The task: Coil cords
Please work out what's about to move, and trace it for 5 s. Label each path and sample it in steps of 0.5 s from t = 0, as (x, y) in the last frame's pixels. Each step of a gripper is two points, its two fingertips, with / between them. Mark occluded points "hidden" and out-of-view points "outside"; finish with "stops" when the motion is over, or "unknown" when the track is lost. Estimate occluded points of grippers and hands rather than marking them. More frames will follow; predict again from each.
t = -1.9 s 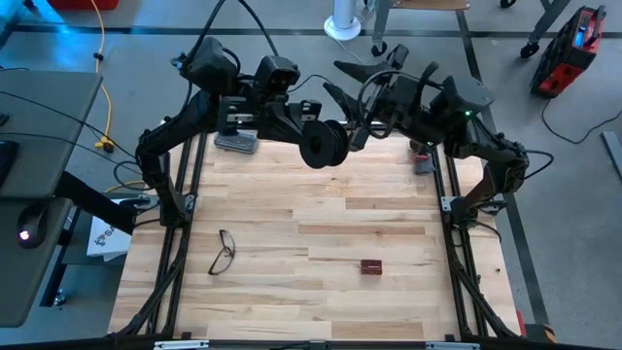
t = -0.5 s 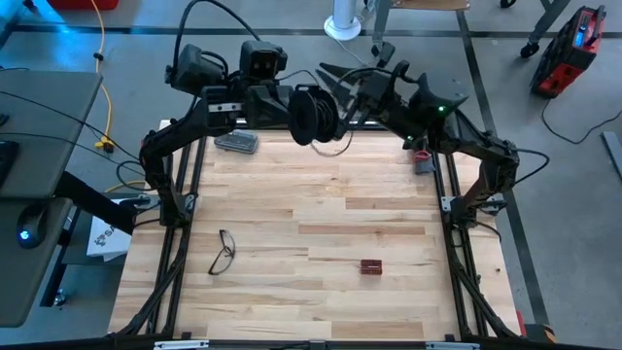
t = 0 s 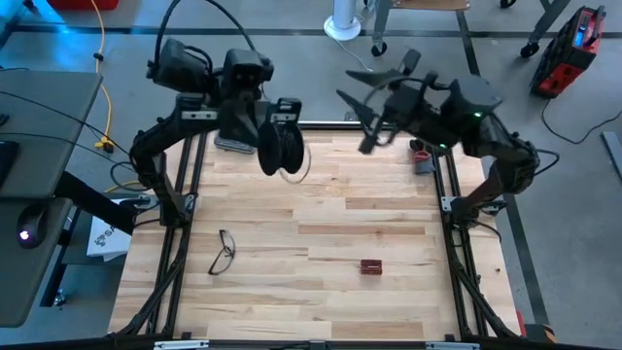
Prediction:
black cord spool: (281, 148) (296, 114) (269, 100) (265, 96) (268, 96) (271, 95) (274, 95) (276, 97) (284, 117) (301, 134) (322, 128)
thin black cord: (295, 170) (309, 183) (269, 136) (289, 175) (283, 165) (277, 155) (276, 151) (290, 151) (310, 139) (321, 135) (321, 141)
robot's left gripper: (267, 143)/(267, 143) (282, 115)/(282, 115) (257, 106)/(257, 106) (253, 102)/(253, 102) (254, 103)/(254, 103) (260, 101)/(260, 101) (260, 100)/(260, 100) (265, 99)/(265, 99) (267, 118)/(267, 118) (288, 144)/(288, 144) (309, 126)/(309, 126)
robot's right gripper: (336, 90)/(344, 73) (308, 146)/(310, 128) (284, 136)/(287, 120) (268, 158)/(268, 141) (271, 144)/(273, 127) (272, 152)/(272, 136) (274, 154)/(274, 147) (293, 162)/(293, 162) (326, 134)/(326, 134) (325, 117)/(325, 117) (318, 114)/(318, 114)

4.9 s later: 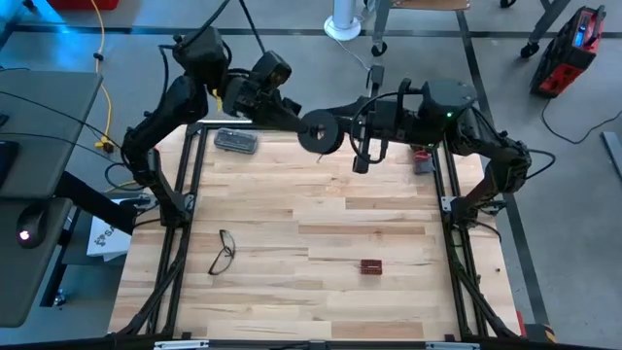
black cord spool: (321, 131) (328, 114) (314, 96) (305, 86) (299, 80) (303, 87) (302, 86) (303, 73) (299, 54) (291, 68) (288, 96)
thin black cord: (325, 141) (308, 142) (282, 127) (278, 121) (279, 120) (277, 124) (278, 125) (285, 128) (297, 126) (307, 129) (313, 131)
robot's left gripper: (307, 130)/(307, 130) (314, 114)/(314, 114) (301, 99)/(301, 99) (284, 82)/(284, 83) (283, 83)/(282, 83) (288, 89)/(288, 89) (287, 89)/(287, 89) (289, 84)/(288, 84) (288, 54)/(288, 54) (277, 69)/(277, 69) (276, 94)/(276, 94)
robot's right gripper: (320, 115)/(320, 115) (312, 111)/(312, 111) (294, 127)/(296, 113) (295, 123)/(298, 109) (289, 128)/(292, 115) (279, 134)/(282, 121) (280, 130)/(282, 125) (280, 135)/(280, 135) (296, 145)/(296, 145) (316, 140)/(316, 140) (318, 138)/(318, 138)

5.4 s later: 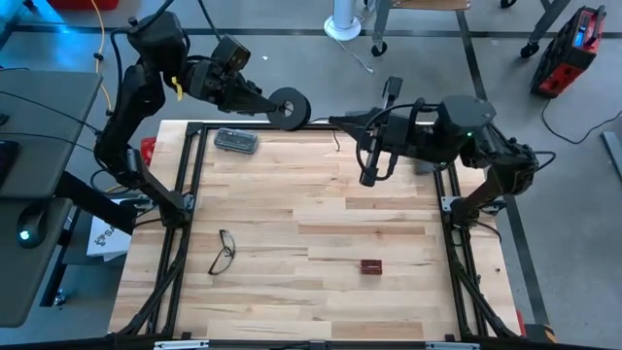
black cord spool: (289, 109) (310, 123) (328, 123) (325, 116) (310, 103) (301, 89) (293, 75) (288, 65) (285, 62) (284, 60) (283, 55)
thin black cord: (326, 122) (331, 119) (336, 121) (328, 116) (313, 107) (302, 97) (290, 87) (282, 98) (280, 102) (282, 103) (282, 109)
robot's left gripper: (276, 108)/(276, 108) (296, 126)/(296, 126) (316, 134)/(316, 134) (312, 119)/(312, 119) (294, 117)/(294, 117) (287, 110)/(287, 110) (283, 87)/(283, 87) (278, 77)/(278, 77) (276, 74)/(276, 74) stops
robot's right gripper: (331, 120)/(331, 120) (331, 106)/(331, 106) (331, 96)/(331, 96) (329, 97)/(333, 83) (328, 102)/(332, 87) (328, 115)/(331, 101) (327, 125)/(330, 111) (311, 124)/(313, 111) (284, 119)/(288, 108) (282, 115)/(286, 104) (284, 110)/(285, 108)

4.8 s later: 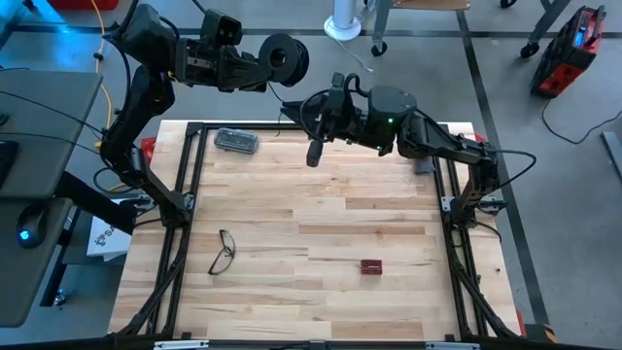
black cord spool: (284, 60) (282, 47) (278, 38) (271, 27) (272, 30) (273, 33) (274, 36) (274, 37) (274, 38) (273, 33) (270, 29)
thin black cord: (281, 107) (285, 112) (261, 67) (263, 91) (266, 90) (269, 89) (271, 87) (271, 88) (269, 89) (271, 90) (281, 93)
robot's left gripper: (274, 73)/(274, 73) (273, 62)/(273, 62) (273, 52)/(273, 52) (266, 41)/(266, 41) (266, 43)/(266, 43) (266, 45)/(266, 45) (267, 50)/(267, 50) (267, 51)/(267, 51) (267, 52)/(266, 52) (267, 50)/(267, 50) (267, 42)/(267, 42)
robot's right gripper: (283, 109)/(285, 105) (288, 122)/(288, 122) (325, 131)/(325, 131) (309, 113)/(313, 103) (286, 100)/(296, 84) (279, 95)/(289, 79) (270, 94)/(279, 80) (265, 92)/(269, 85) (268, 93)/(273, 85) (269, 94)/(269, 94) (291, 121)/(291, 121)

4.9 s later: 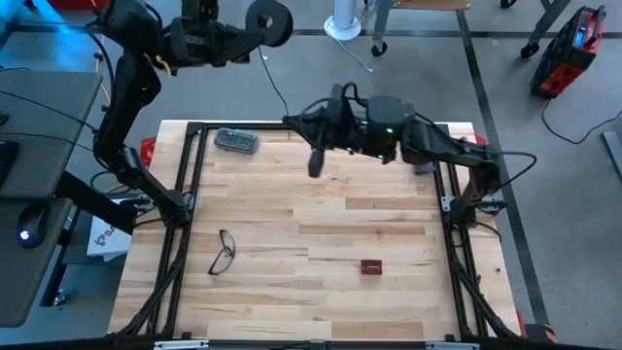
black cord spool: (269, 22) (273, 53) (280, 77) (286, 99) (304, 111) (321, 109) (323, 96) (315, 85) (312, 79) (314, 61) (315, 64)
thin black cord: (277, 92) (297, 94) (297, 105) (306, 110) (317, 109) (326, 105) (327, 96) (321, 90) (315, 89) (300, 86) (308, 93)
robot's left gripper: (264, 38)/(264, 38) (266, 62)/(266, 62) (275, 103)/(275, 103) (275, 107)/(275, 107) (294, 128)/(294, 128) (314, 122)/(314, 122) (309, 105)/(309, 105) (302, 100)/(302, 100) (300, 91)/(300, 91) (300, 74)/(300, 74) (301, 78)/(301, 78)
robot's right gripper: (284, 118)/(284, 118) (317, 114)/(317, 114) (318, 113)/(318, 113) (321, 104)/(321, 104) (319, 98)/(319, 98) (314, 91)/(314, 91) (302, 91)/(304, 85) (298, 89)/(301, 81) (300, 83)/(300, 83) (295, 87)/(295, 87) (306, 84)/(306, 84)

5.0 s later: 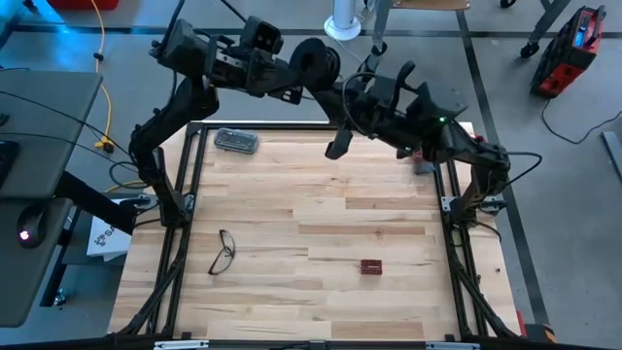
black cord spool: (315, 64) (315, 90) (320, 78) (325, 66) (334, 92) (321, 83) (307, 74) (294, 66) (289, 61) (293, 59) (294, 57)
thin black cord: (308, 93) (320, 99) (323, 88) (317, 89) (328, 116) (314, 110) (299, 104) (286, 99) (279, 99) (280, 105) (279, 107)
robot's left gripper: (301, 78)/(301, 78) (301, 98)/(300, 98) (308, 89)/(307, 89) (316, 81)/(315, 81) (323, 102)/(323, 102) (325, 85)/(324, 85) (294, 73)/(294, 73) (283, 82)/(282, 82) (284, 82)/(284, 82) (288, 78)/(288, 79) (284, 69)/(284, 70)
robot's right gripper: (306, 84)/(306, 84) (315, 72)/(315, 72) (317, 78)/(317, 78) (317, 82)/(317, 82) (323, 79)/(323, 79) (332, 79)/(332, 79) (334, 101)/(341, 87) (304, 104)/(314, 82) (287, 109)/(295, 86) (285, 104)/(289, 94) (294, 109)/(294, 108)

